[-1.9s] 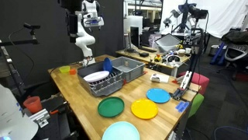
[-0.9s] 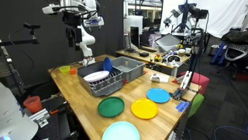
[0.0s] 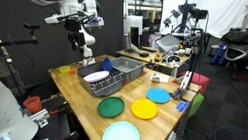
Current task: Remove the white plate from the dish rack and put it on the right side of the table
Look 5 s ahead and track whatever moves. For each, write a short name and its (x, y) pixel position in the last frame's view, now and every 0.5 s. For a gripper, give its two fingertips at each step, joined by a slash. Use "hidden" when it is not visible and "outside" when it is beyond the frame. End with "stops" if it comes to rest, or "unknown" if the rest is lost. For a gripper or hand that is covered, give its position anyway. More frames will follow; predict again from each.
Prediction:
gripper: (82, 53)/(75, 50) (84, 52)/(77, 50) (89, 60)/(82, 58) (91, 68)/(84, 67) (93, 70)/(85, 68) (93, 70)/(85, 68) (97, 72)/(90, 71) (104, 74)/(97, 74) (106, 78)/(100, 77) stops

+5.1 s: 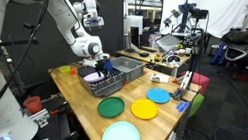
white plate: (96, 76) (96, 76) (96, 76) (97, 76) (98, 76) (100, 74) (101, 72) (101, 68) (100, 65) (108, 57) (115, 53)
gripper: (106, 79)/(100, 77) (104, 79)/(102, 78) (105, 78)/(104, 78) (105, 78)/(104, 78) (106, 76)/(106, 76) (108, 73)/(107, 73) (108, 68)/(108, 68) (108, 66)/(108, 66) (107, 60)/(106, 60) (110, 54)/(110, 54) (117, 52)/(117, 52)

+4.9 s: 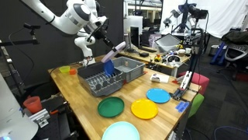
white plate: (114, 52) (117, 54) (117, 54) (119, 54) (130, 55) (136, 66) (135, 76) (134, 82) (134, 84) (134, 86) (134, 88)
gripper: (116, 51)/(115, 51) (117, 56)/(117, 56) (116, 56)/(116, 56) (117, 56)/(117, 56) (126, 59)/(126, 59) (130, 72)/(130, 71) (129, 81)/(129, 81) (127, 87)/(128, 86) (127, 88)/(127, 88) (128, 90)/(128, 90) (128, 91)/(129, 91)

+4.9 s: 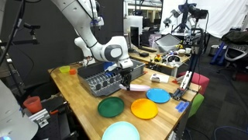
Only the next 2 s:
gripper: (129, 91)/(129, 90) (128, 92)/(128, 92) (125, 93)/(126, 93) (122, 96)/(124, 92) (124, 87)/(128, 81)

